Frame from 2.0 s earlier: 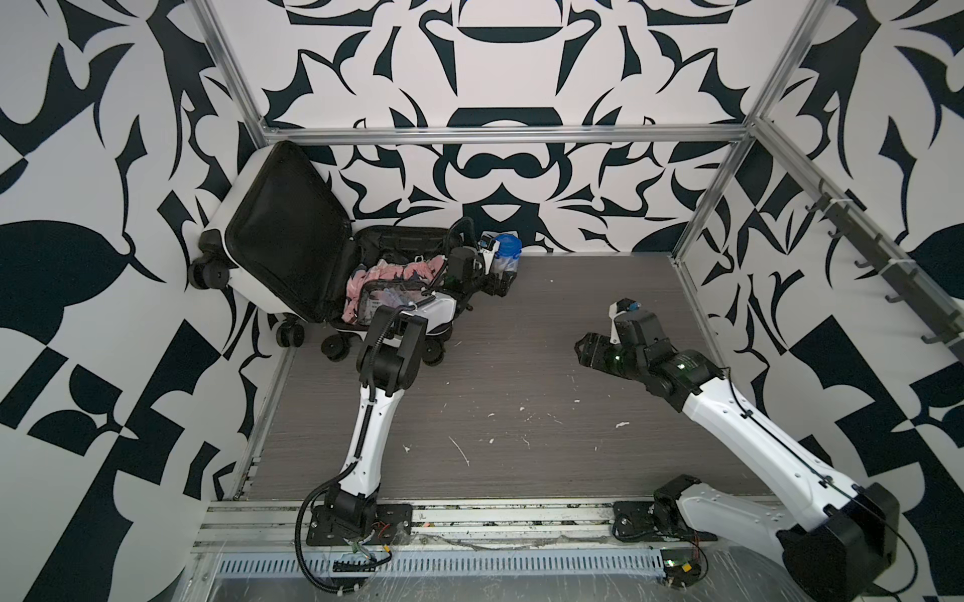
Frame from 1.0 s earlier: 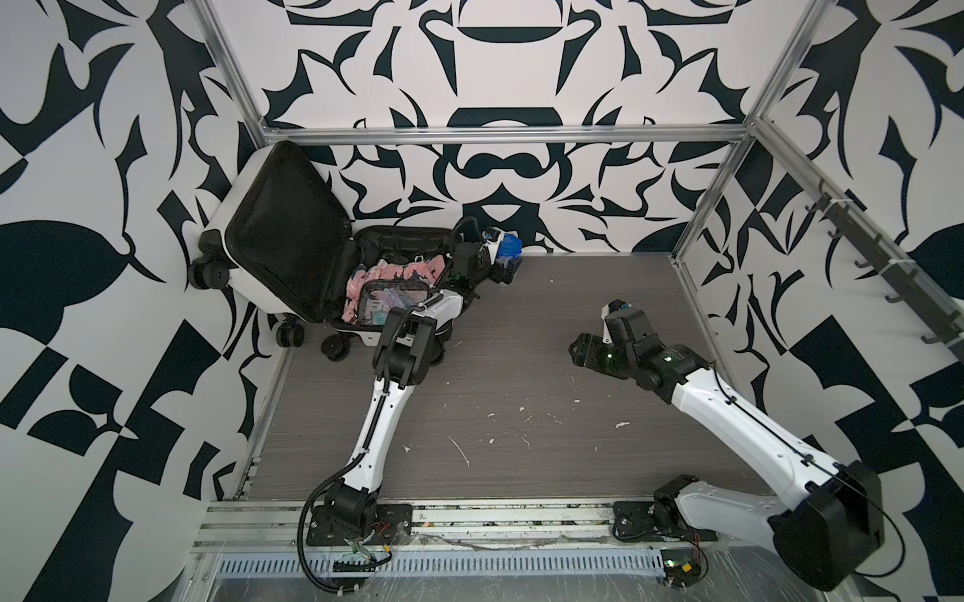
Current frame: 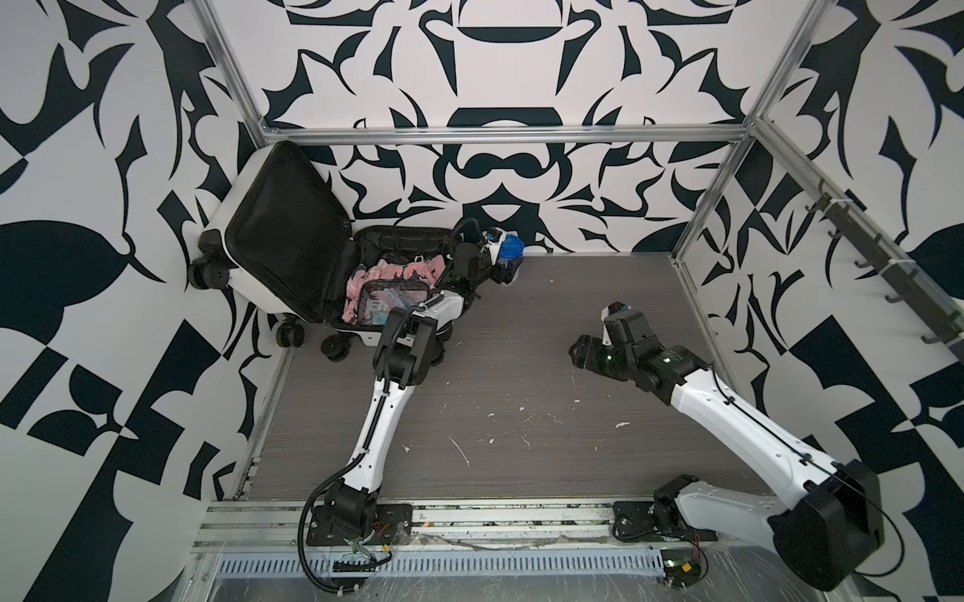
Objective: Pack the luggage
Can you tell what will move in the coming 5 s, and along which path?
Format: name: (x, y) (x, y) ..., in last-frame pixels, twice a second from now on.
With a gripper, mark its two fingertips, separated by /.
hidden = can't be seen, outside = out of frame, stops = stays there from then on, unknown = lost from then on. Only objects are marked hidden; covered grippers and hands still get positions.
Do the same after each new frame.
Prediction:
clear container with blue lid: (508, 262) (497, 252) (467, 220) (421, 238) (408, 252) (414, 265) stops
robot's left gripper: (500, 244)/(522, 257) (493, 245)/(516, 257) (453, 200)/(477, 212) (407, 224)/(428, 237) (391, 229)/(417, 248) (418, 226)/(443, 246) (407, 211)/(435, 219) (401, 256)/(410, 248) (434, 259)/(441, 250) (435, 262)/(443, 251) (403, 257)/(430, 243)
robot's right gripper: (572, 351)/(596, 360) (574, 351)/(598, 360) (514, 341)/(536, 345) (491, 348)/(513, 350) (490, 350)/(512, 353) (489, 352)/(511, 354) (500, 345)/(521, 348) (505, 350)/(525, 352) (501, 354)/(522, 357) (498, 350)/(518, 353) (478, 324)/(501, 326)

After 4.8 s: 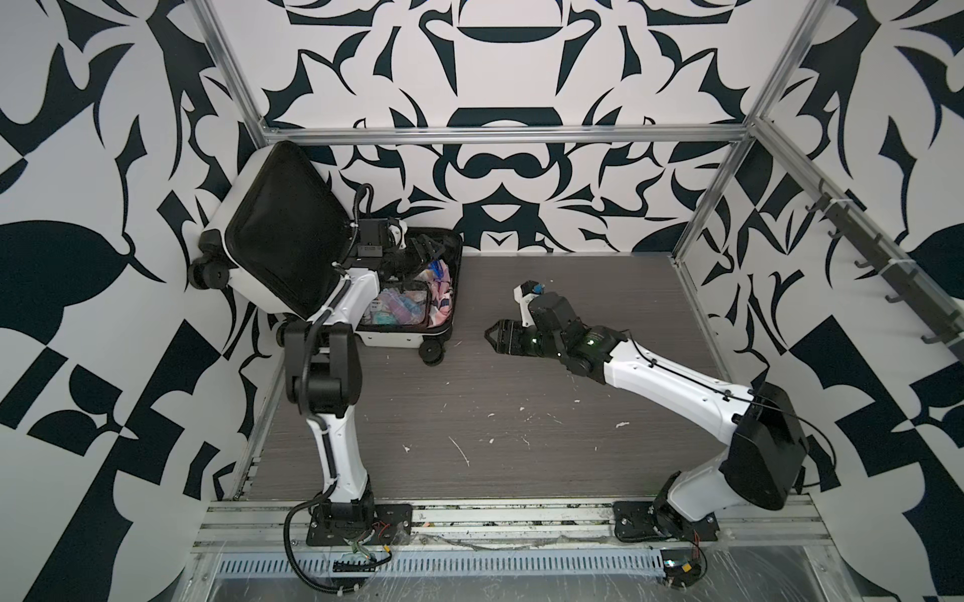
white hard-shell suitcase: (331, 253) (331, 253) (331, 253) (331, 253) (331, 253) (339, 258) (363, 271) (409, 291) (446, 297) (472, 309) (482, 313)
clear container with blue lid: (411, 271) (410, 271) (410, 271) (410, 271) (410, 271) (414, 274) (436, 285) (479, 303) (500, 307) hidden hidden
clear toiletry pouch with black trim: (395, 304) (395, 304) (395, 304) (395, 304) (395, 304) (399, 309) (420, 322) (460, 342) (480, 346) hidden hidden
pink patterned garment: (399, 292) (399, 292) (399, 292) (399, 292) (399, 292) (404, 296) (424, 309) (465, 328) (487, 333) hidden hidden
robot's left gripper: (426, 262)/(443, 248) (330, 276)/(372, 262) (263, 324)/(306, 303) (230, 278)/(270, 261) (236, 268)/(254, 259) (242, 272)/(244, 270) (277, 289)/(280, 288) (323, 322)/(325, 320) (380, 326)/(383, 325) (508, 350)/(558, 349) (484, 310)/(538, 320)
robot's right gripper: (488, 335)/(511, 337) (455, 315)/(477, 317) (439, 315)/(458, 318) (439, 315)/(457, 320) (444, 310)/(453, 314) (449, 307)/(455, 309) (475, 325)/(478, 327) (523, 354)/(526, 355) (541, 357)/(543, 357) (541, 352)/(544, 353) (560, 339)/(574, 345)

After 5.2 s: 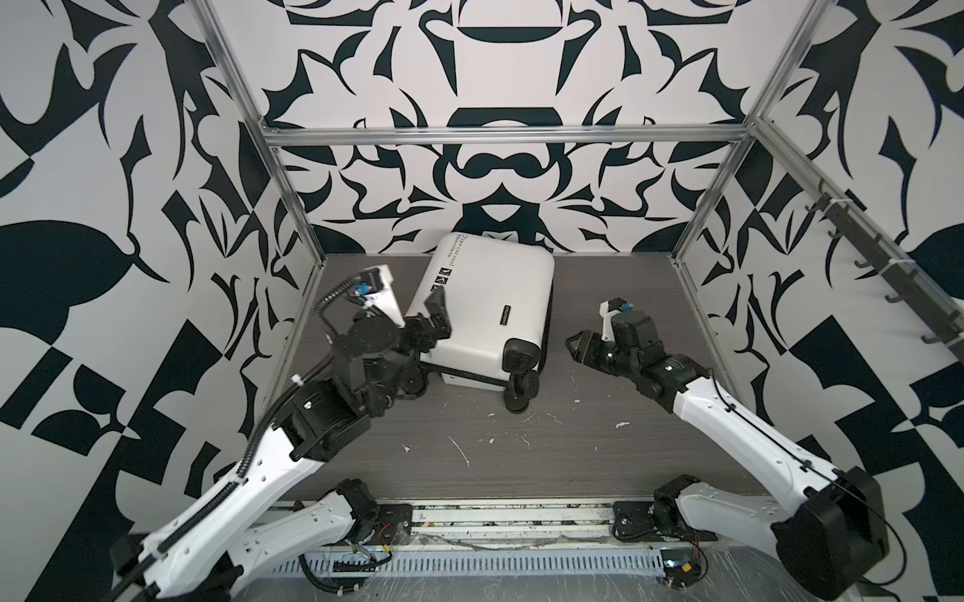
white hard-shell suitcase: (482, 313) (482, 313) (494, 308) (517, 300) (530, 298) stops
robot's left gripper: (396, 296)/(444, 289) (363, 349)/(385, 326) (398, 347)/(416, 331) (434, 337)/(453, 325) (441, 334)/(468, 323) (438, 358)/(457, 349) (456, 361)/(475, 355) (446, 365)/(467, 358) (405, 342)/(441, 337) (435, 346)/(450, 340) (461, 344)/(473, 337)
robot's right gripper: (568, 343)/(583, 349) (572, 348)/(587, 354) (551, 331)/(564, 337) (575, 310)/(588, 316) (600, 301)/(616, 309) (609, 312)/(624, 319) (597, 324)/(612, 330) (612, 317)/(628, 324) (602, 303)/(620, 310) (513, 350)/(533, 350) (502, 359)/(524, 357)

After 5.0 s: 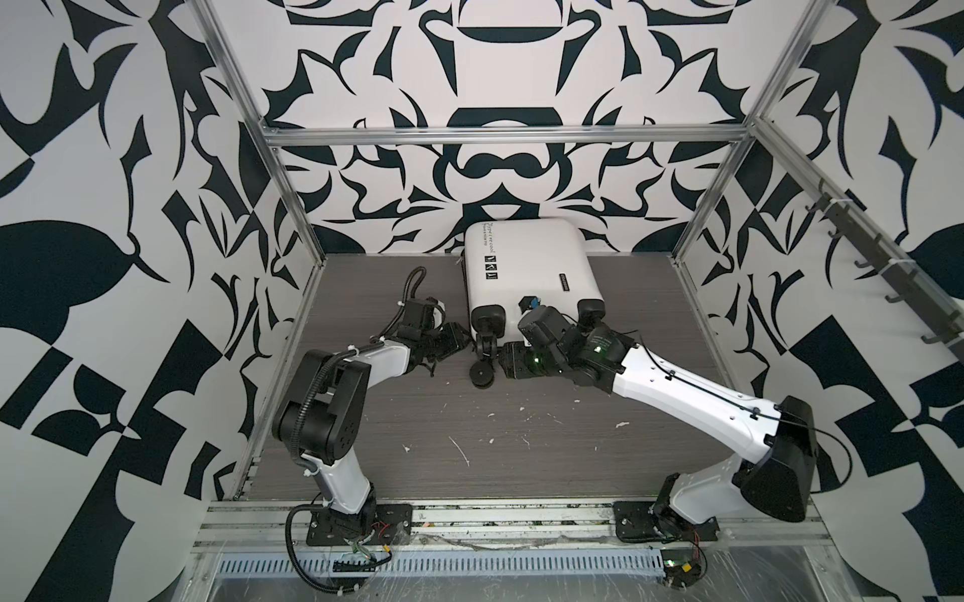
white hard-shell suitcase: (533, 295) (553, 295) stops
robot's left gripper: (461, 344)/(473, 337) (496, 348)/(509, 344) (463, 357)/(480, 356) (486, 386)/(503, 392) (493, 381)/(509, 387) (491, 379)/(504, 384) (505, 381)/(515, 386) (516, 367)/(527, 372) (519, 357)/(527, 360) (522, 360)/(522, 360) (519, 361)/(519, 361)
robot's right gripper: (502, 359)/(524, 357) (519, 348)/(548, 347) (527, 357)/(555, 353) (535, 357)/(563, 351) (534, 358)/(555, 354) (534, 358)/(549, 355) (532, 358)/(548, 355) (531, 357)/(546, 355) stops

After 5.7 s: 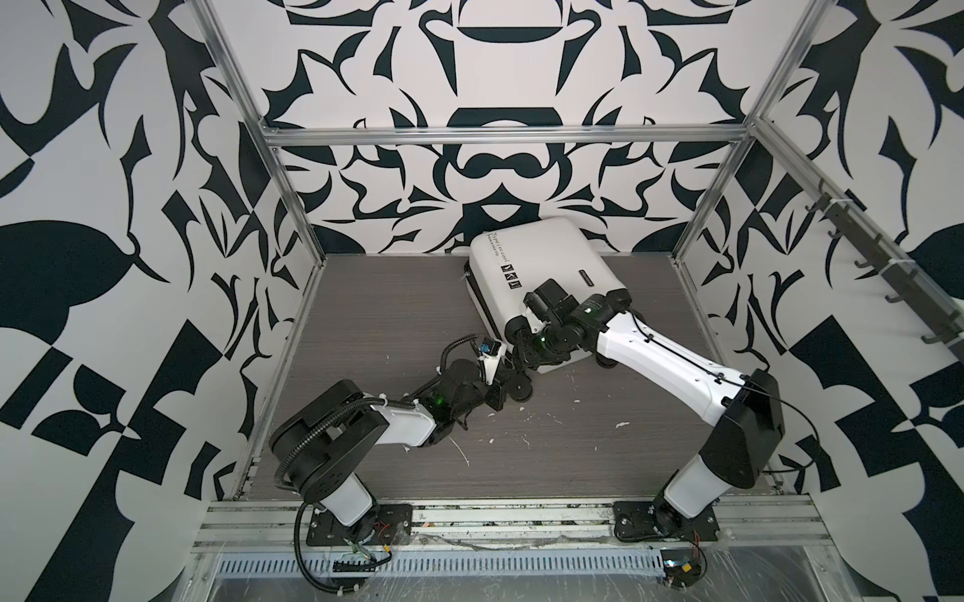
white hard-shell suitcase: (547, 299) (548, 299) (548, 299) (548, 299) (548, 299) (548, 299) (547, 299) (535, 298) (529, 297) stops
robot's left gripper: (516, 373)/(516, 373) (520, 373)/(520, 373) (526, 373)/(532, 376) (511, 376)/(525, 384) (454, 332)/(476, 333) (443, 310)/(456, 301) (459, 288)/(469, 280) (459, 280)/(468, 273) (440, 307)/(450, 301) (448, 356)/(461, 355) (435, 347)/(464, 351)
robot's right gripper: (518, 357)/(533, 357) (517, 357)/(533, 357) (519, 358)/(534, 358) (537, 335)/(562, 336) (638, 299)/(666, 310) (628, 313)/(652, 322) (614, 319)/(633, 324) (587, 331)/(604, 331) (574, 336)/(592, 336) stops

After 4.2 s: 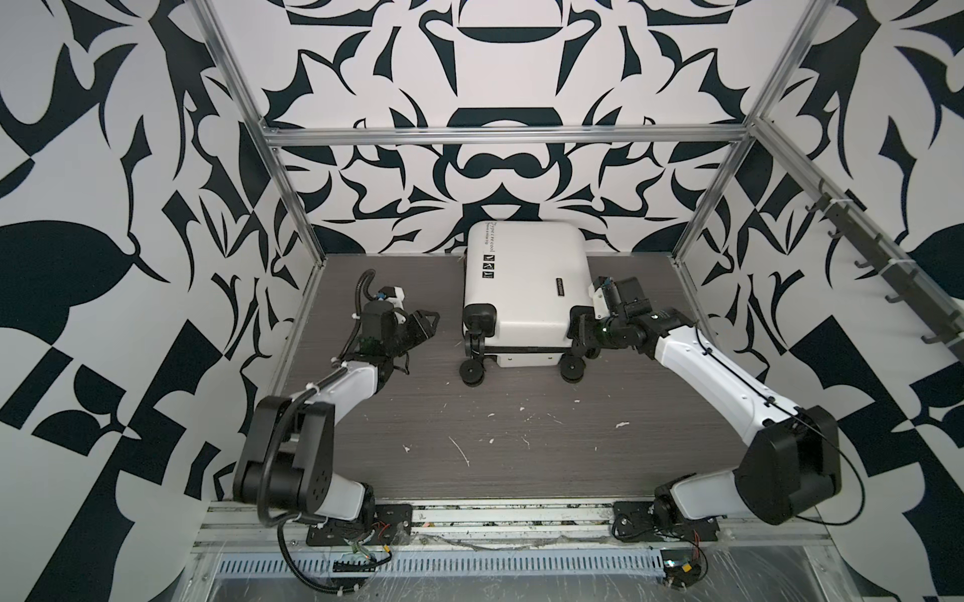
robot's left gripper: (429, 321)/(439, 315) (439, 366)/(466, 366) (430, 341)/(460, 347) (432, 355)/(461, 359) (458, 369)/(477, 375) (463, 351)/(477, 356) (466, 349)/(474, 353) (473, 352)/(475, 353) (474, 358)/(474, 358) (478, 369)/(478, 369) (487, 376)/(487, 376)

